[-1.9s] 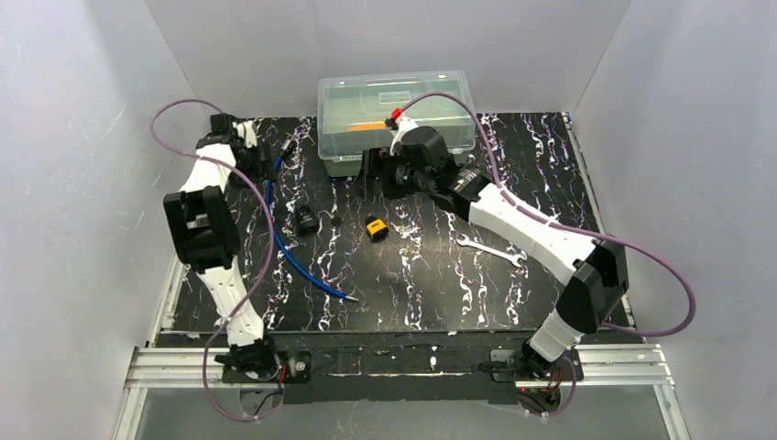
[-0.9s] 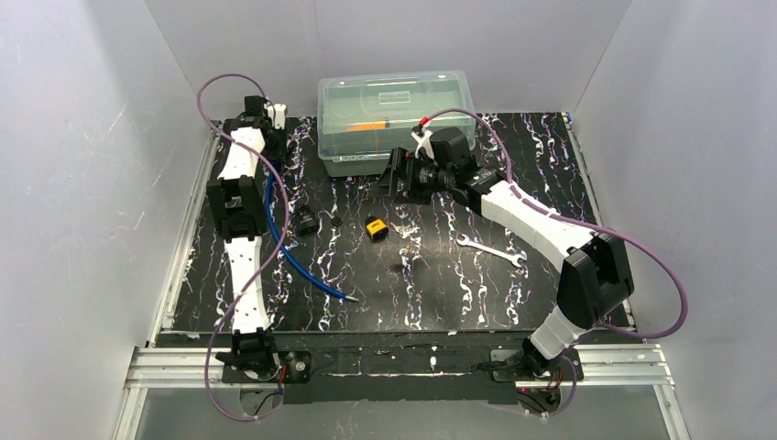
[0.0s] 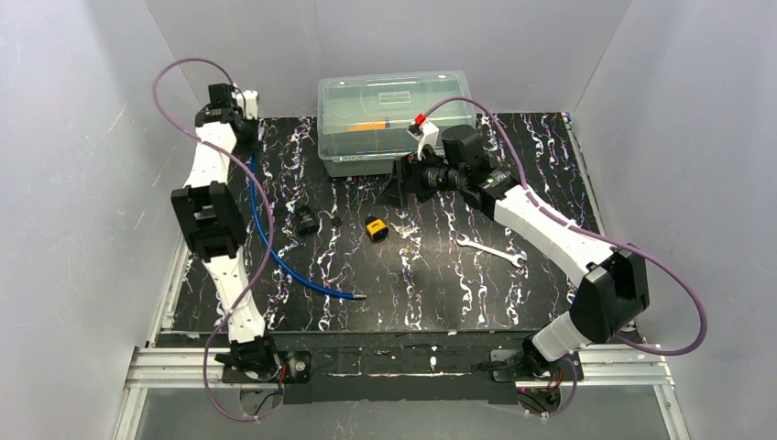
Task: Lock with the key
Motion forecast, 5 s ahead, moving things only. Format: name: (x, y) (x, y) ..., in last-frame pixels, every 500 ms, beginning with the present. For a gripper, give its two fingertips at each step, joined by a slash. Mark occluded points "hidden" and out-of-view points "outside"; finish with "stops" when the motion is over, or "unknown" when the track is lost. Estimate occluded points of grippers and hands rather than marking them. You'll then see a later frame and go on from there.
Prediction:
blue cable lock with keys: (271, 233) (295, 239) (316, 252) (322, 250) (326, 246) (332, 242) (345, 226) (357, 190) (359, 175) (354, 181) (344, 189)
robot's left gripper: (259, 154)/(261, 154) (269, 145)/(271, 145) (302, 173)/(304, 174) (304, 161)/(306, 162) (312, 169)/(313, 170) (325, 167)/(327, 167) (326, 158)/(335, 163) (320, 168)/(340, 183) (354, 180)/(364, 194) (362, 184)/(363, 185) (338, 161)/(339, 161)
robot's right gripper: (378, 198)/(400, 188) (390, 201)/(408, 180) (407, 208)/(423, 177) (412, 221)/(424, 196) (365, 218)/(377, 195) (320, 214)/(335, 188) (318, 198)/(319, 196) (360, 140)/(362, 139) (362, 135)/(363, 134) (362, 139)/(374, 131) (426, 233)/(444, 212)

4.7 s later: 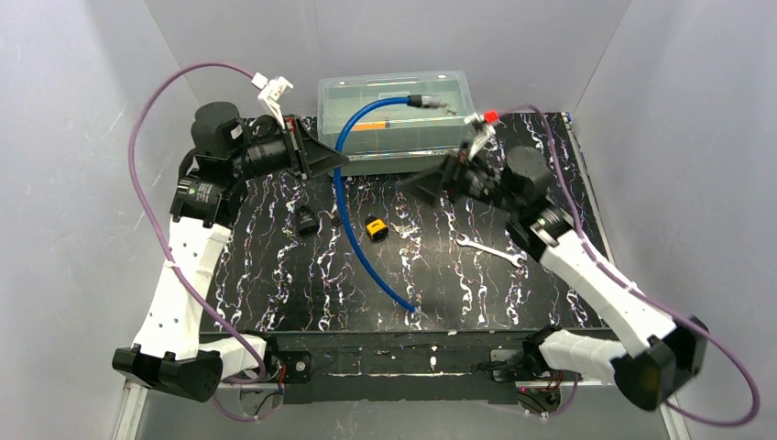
blue cable lock with keys: (352, 184) (337, 194) (336, 205) (341, 207) (344, 209) (348, 214) (349, 209) (375, 163) (413, 106) (406, 140) (405, 149)
robot's left gripper: (348, 164)/(349, 164) (333, 165)/(333, 166) (343, 190)/(343, 191) (345, 191)/(346, 192) (349, 192)/(349, 193) (354, 198)/(355, 199) (355, 199)/(355, 199) (355, 184)/(360, 192) (334, 174)/(351, 197) (324, 194)/(337, 226) (358, 227)/(360, 250)
robot's right gripper: (398, 185)/(414, 175) (433, 206)/(454, 174) (437, 172)/(457, 130) (424, 184)/(445, 144) (406, 190)/(421, 149) (391, 177)/(399, 151) (400, 171)/(402, 165) (435, 129)/(439, 125) (458, 98)/(462, 96) (451, 107)/(455, 104) (438, 127)/(441, 125)

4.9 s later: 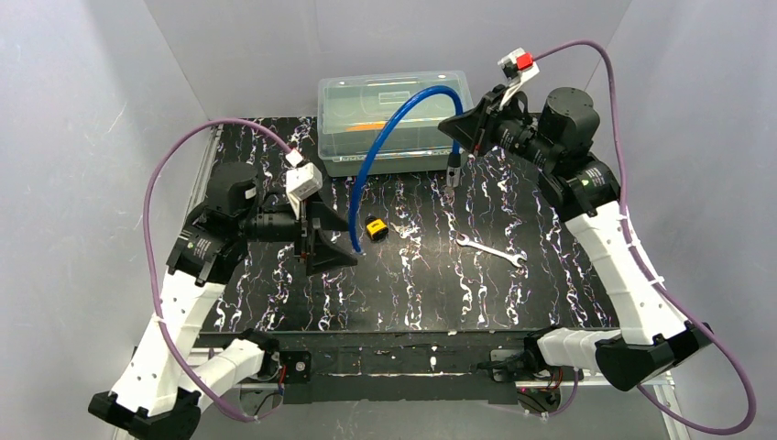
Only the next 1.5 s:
blue cable lock with keys: (402, 142) (413, 170) (424, 197) (431, 215)
robot's left gripper: (354, 229)/(356, 262) (366, 237)/(367, 239) (412, 269)/(412, 271) (425, 268)/(425, 269)
robot's right gripper: (442, 122)/(445, 120) (436, 124)/(439, 123) (414, 156)/(416, 157) (409, 198)/(409, 199)

